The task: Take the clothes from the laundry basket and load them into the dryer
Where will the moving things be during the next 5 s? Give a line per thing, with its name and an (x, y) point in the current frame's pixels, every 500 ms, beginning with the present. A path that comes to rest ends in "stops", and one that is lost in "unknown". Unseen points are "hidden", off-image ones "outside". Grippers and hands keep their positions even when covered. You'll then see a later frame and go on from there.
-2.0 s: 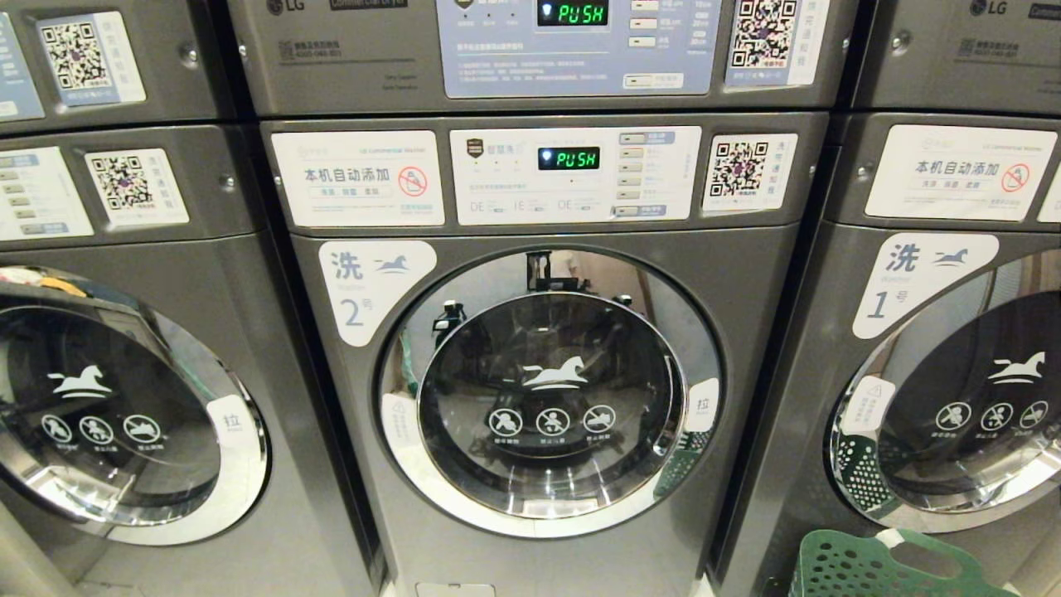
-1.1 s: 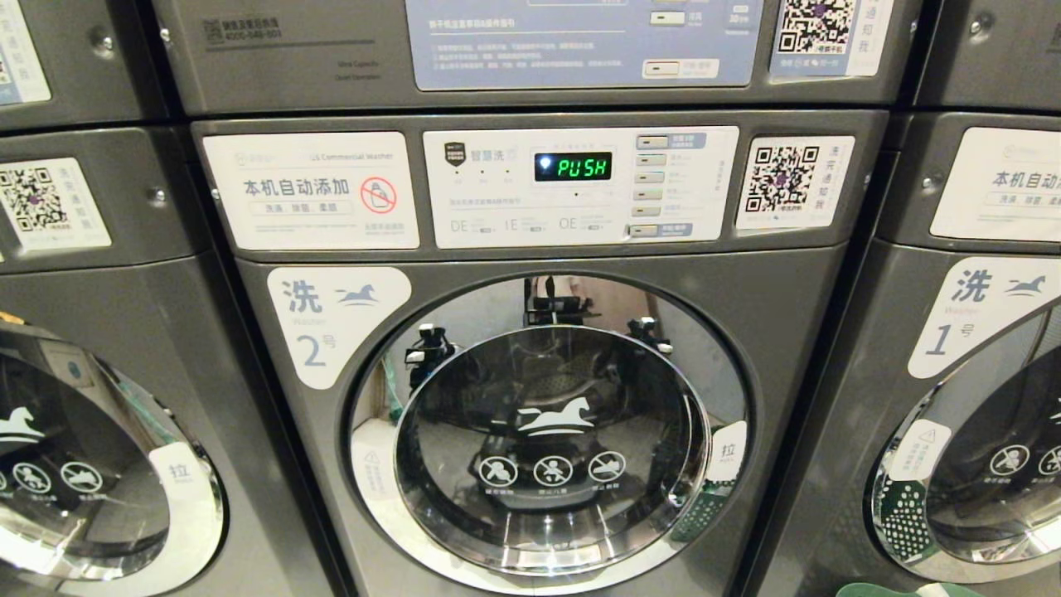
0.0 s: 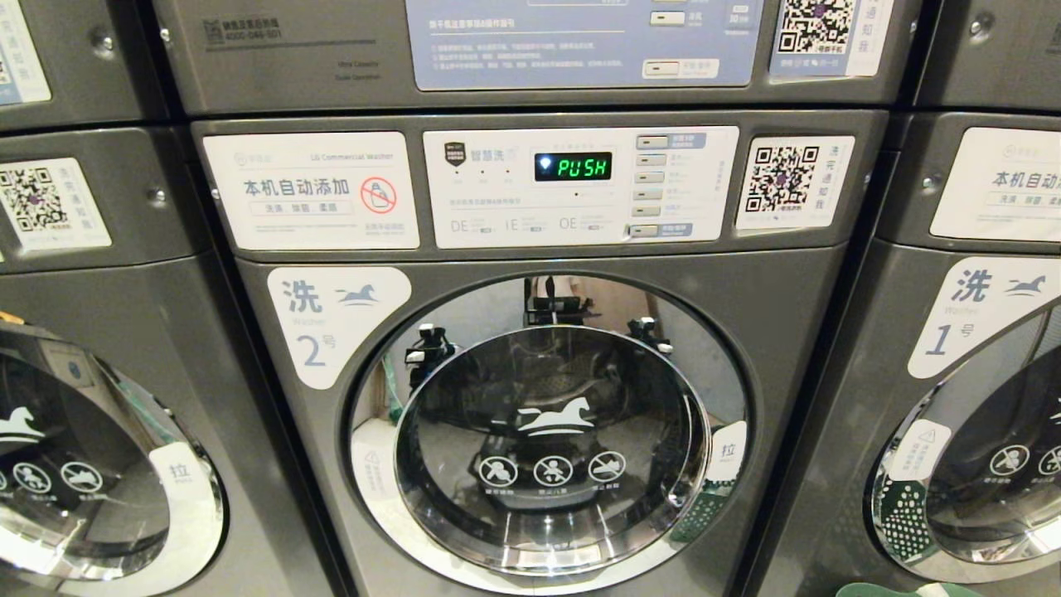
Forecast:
grey-green denim garment: hidden hidden hidden (831, 589) (832, 580) (841, 570) (857, 559) (868, 550) (879, 541) (895, 530) (913, 516)

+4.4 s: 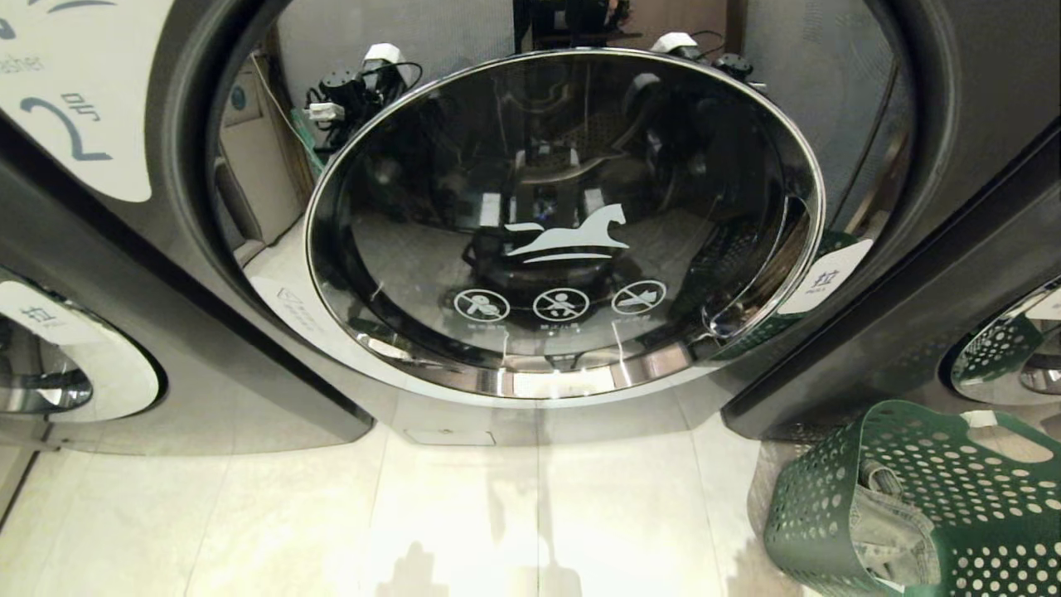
grey-green denim garment: (892, 532) (909, 519) (923, 509) stops
robot's right gripper: outside outside outside outside outside (1037, 529) (1036, 568) (1019, 585) (1016, 571) (976, 565) (920, 515)

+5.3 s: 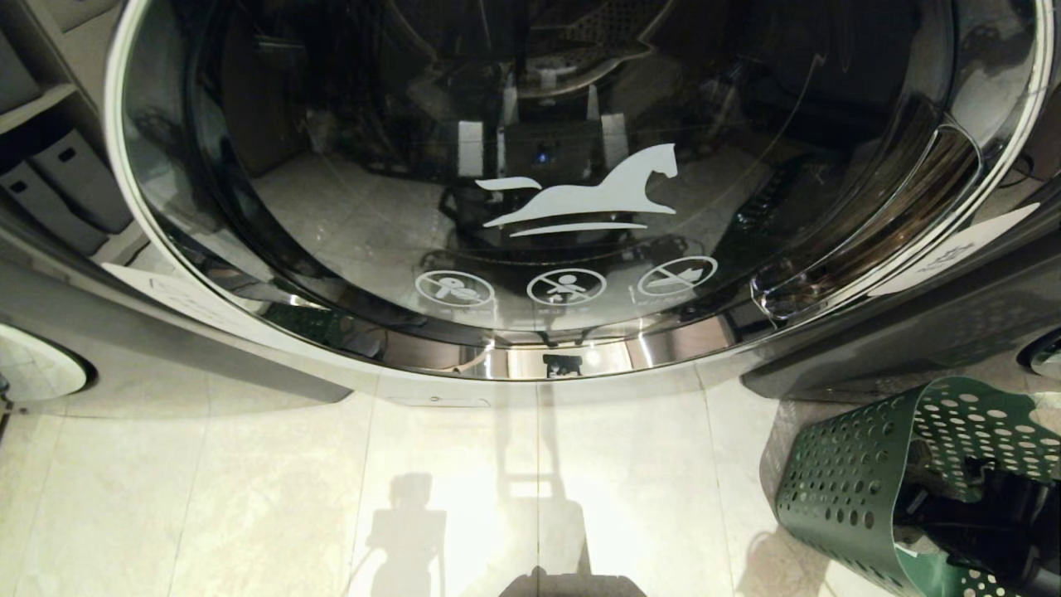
grey-green denim garment: (925, 509) (928, 509) (937, 512) (954, 519) (974, 517) (992, 479) (988, 456) (965, 493) stops
robot's right gripper: (903, 503) (895, 499) (924, 487) (999, 538) outside outside outside outside outside outside outside

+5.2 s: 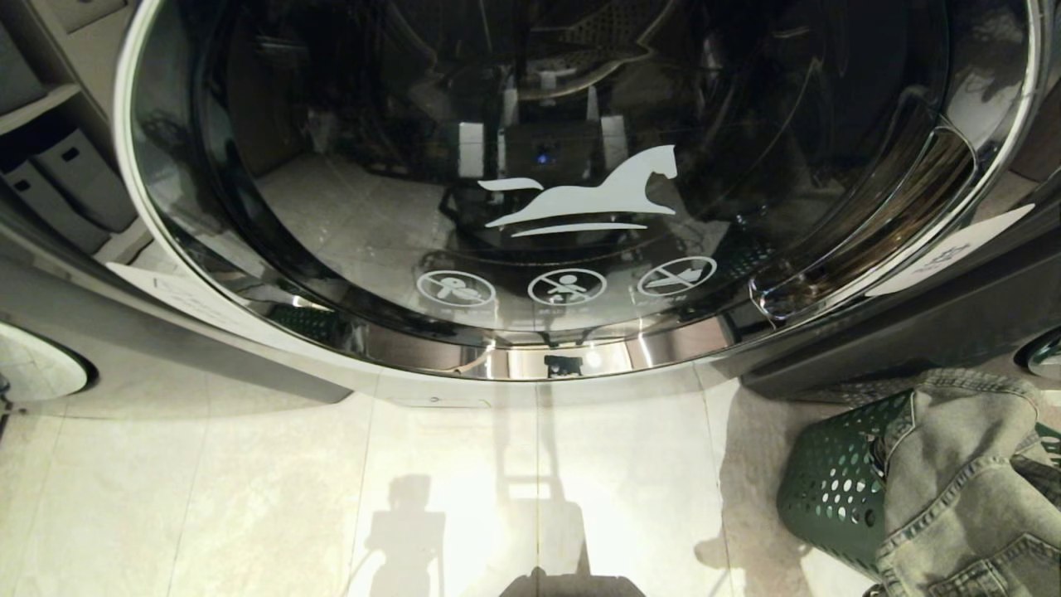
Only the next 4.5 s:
grey-green denim garment: (971, 499) (971, 499) (968, 504) (953, 515) (936, 531) (916, 543) (904, 559) (890, 575) (871, 579) (866, 577)

